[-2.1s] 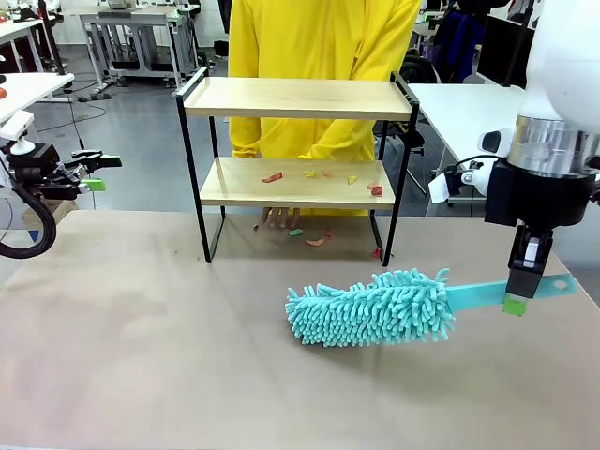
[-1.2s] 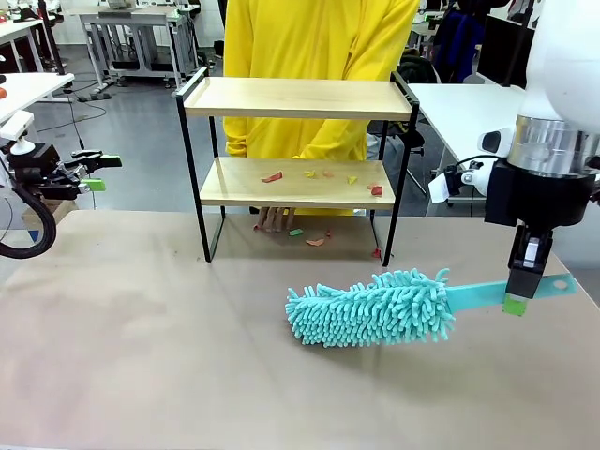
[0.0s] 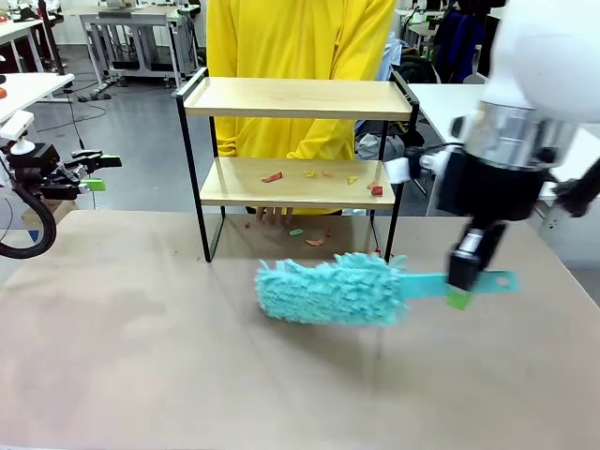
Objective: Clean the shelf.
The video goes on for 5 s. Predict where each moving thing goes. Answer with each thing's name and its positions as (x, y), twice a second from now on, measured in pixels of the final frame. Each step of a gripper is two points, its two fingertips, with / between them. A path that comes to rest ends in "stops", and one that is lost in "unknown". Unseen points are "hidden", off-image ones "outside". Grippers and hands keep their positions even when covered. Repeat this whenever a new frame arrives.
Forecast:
turquoise microfiber duster: (358, 289) (291, 263) (277, 263) (266, 259) (246, 248) (241, 242) (239, 240) (242, 251) (261, 250) (314, 250) (364, 251)
robot's right gripper: (476, 304)/(473, 309) (348, 293)/(341, 294) (322, 295)/(314, 296) (313, 295)/(306, 296) (254, 282)/(247, 282) (237, 275)/(230, 275) (229, 274)/(223, 273) (235, 288)/(229, 287) (236, 286)/(230, 285) (305, 289)/(299, 287) (362, 286)/(356, 284)

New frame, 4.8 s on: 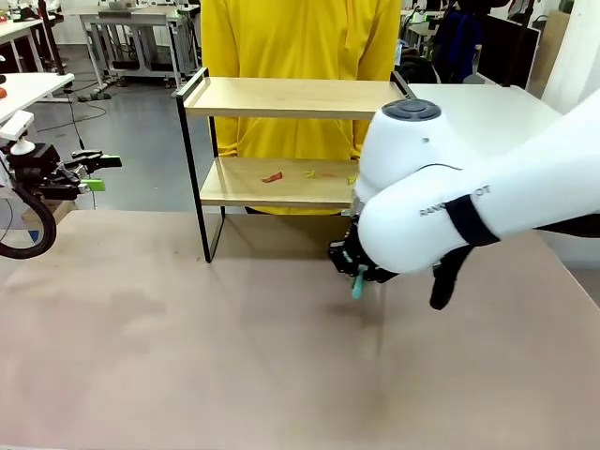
turquoise microfiber duster: (362, 250) (367, 252) (363, 247) (363, 250) (378, 279) (393, 312) (398, 317) stops
robot's right gripper: (350, 290)/(344, 288) (364, 290)/(358, 288) (365, 288)/(359, 287) (400, 286)/(394, 286) (467, 301)/(463, 304) (536, 304)/(537, 308) stops

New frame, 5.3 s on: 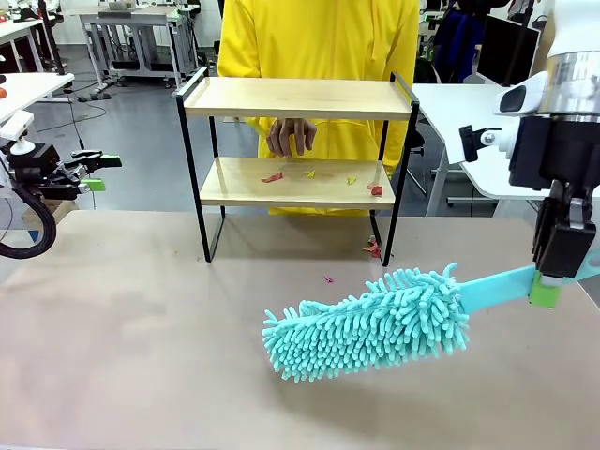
turquoise microfiber duster: (398, 318) (398, 318) (398, 318) (398, 318) (389, 310) (333, 250) (275, 199) (258, 206) (247, 193) (236, 181) (225, 170)
robot's right gripper: (539, 301)/(540, 305) (539, 301)/(540, 305) (539, 301)/(540, 305) (539, 301)/(540, 305) (539, 301)/(540, 305) (467, 259)/(465, 262) (344, 226)/(335, 226) (318, 236)/(309, 236) (290, 229)/(280, 228) (233, 209)/(224, 207) (211, 190)/(204, 188)

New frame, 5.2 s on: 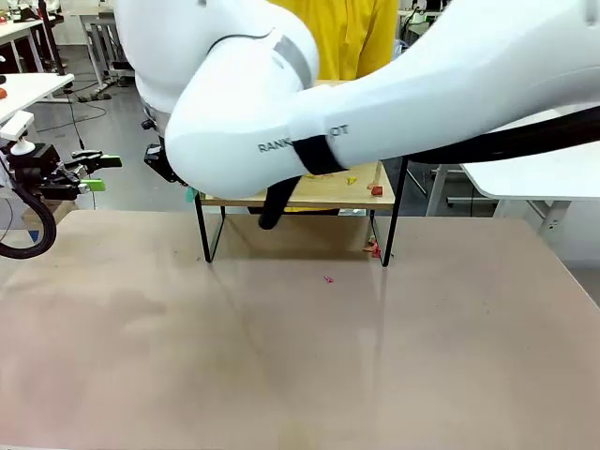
turquoise microfiber duster: (220, 166) (220, 175) (221, 177) (299, 172) (376, 168) (390, 166) (383, 168) (351, 183) (381, 221) (412, 258) (442, 296)
two-tier wooden shelf with black frame: (297, 155) (297, 155) (297, 155) (304, 156) (312, 157) stops
long red paper scrap: hidden (273, 177) (273, 177) hidden hidden hidden (399, 242) stops
folded red paper scrap: (377, 190) (377, 190) (377, 190) hidden hidden hidden (411, 247) stops
yellow paper scrap: (309, 174) (309, 174) (309, 174) hidden hidden hidden (392, 238) stops
yellow paper scrap: (352, 180) (352, 180) (352, 180) hidden hidden hidden (408, 242) stops
small orange paper scrap: (327, 174) (327, 174) (327, 174) hidden hidden hidden (420, 228) stops
pale orange paper scrap: (372, 186) (372, 186) (372, 186) hidden hidden hidden (422, 247) stops
robot's right gripper: (205, 193)/(198, 191) (202, 209)/(195, 207) (203, 212)/(196, 211) (279, 210)/(272, 209) (380, 213)/(373, 211) (400, 213)/(393, 212) (402, 204)/(395, 202) (401, 213)/(394, 213) (458, 248)/(453, 250) (536, 287)/(534, 291) (558, 282)/(557, 286)

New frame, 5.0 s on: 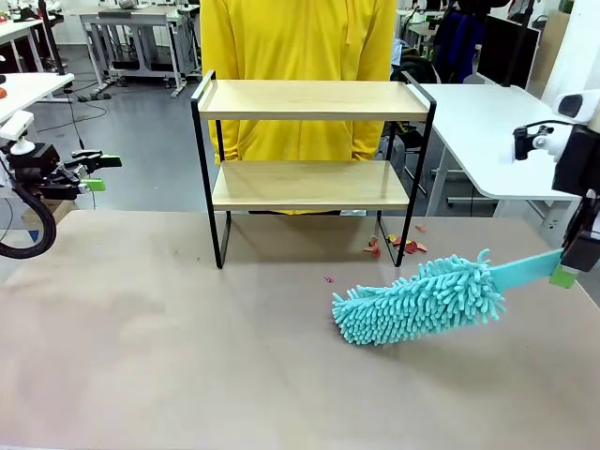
turquoise microfiber duster: (442, 296) (441, 297) (427, 285) (403, 264) (380, 244) (363, 236) (345, 228) (328, 220) (324, 225) stops
robot's left gripper: (105, 186)/(120, 162) (105, 186)/(120, 162) (105, 186)/(120, 162) (105, 186)/(120, 162) (105, 190)/(123, 165) (106, 224)/(132, 196) (110, 225)/(135, 198) (130, 268)/(154, 238) (137, 261)/(159, 230) (161, 247)/(182, 214) (204, 249)/(221, 214)
robot's right gripper: (558, 282)/(557, 286) (557, 283)/(556, 288) (557, 283)/(556, 288) (552, 277)/(552, 281) (497, 233)/(498, 237) (471, 221)/(473, 225) (471, 224)/(473, 228) (447, 231)/(449, 236) (438, 238)/(440, 243) stops

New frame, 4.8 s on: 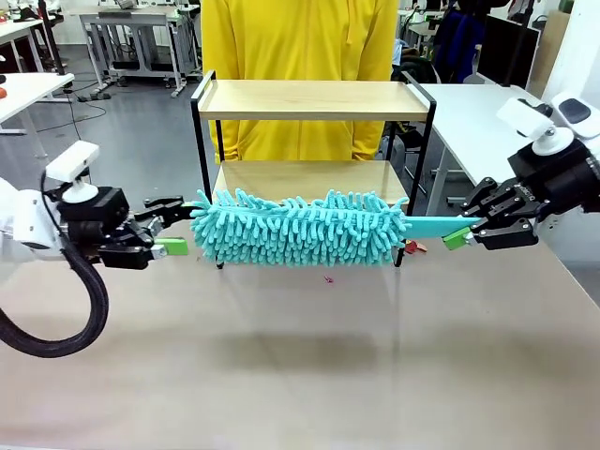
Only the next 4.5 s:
turquoise microfiber duster: (322, 228) (322, 228) (325, 228) (325, 227) (326, 230) (329, 234) (331, 237) (331, 238) (319, 210) (302, 168)
robot's left gripper: (185, 246)/(205, 210) (233, 252)/(245, 216) (254, 259)/(265, 223) (261, 247)/(269, 223) (267, 240)/(270, 233) (266, 242)/(269, 236) (267, 243)/(269, 237) (267, 243)/(270, 237) (267, 244)/(270, 238) (222, 129)/(224, 125)
robot's right gripper: (440, 240)/(442, 245) (440, 240)/(442, 245) (443, 239)/(445, 244) (443, 240)/(445, 244) (443, 240)/(445, 245) (442, 230)/(455, 254) (471, 215)/(495, 243) (561, 185)/(588, 201) (571, 179)/(597, 189) (572, 180)/(597, 190)

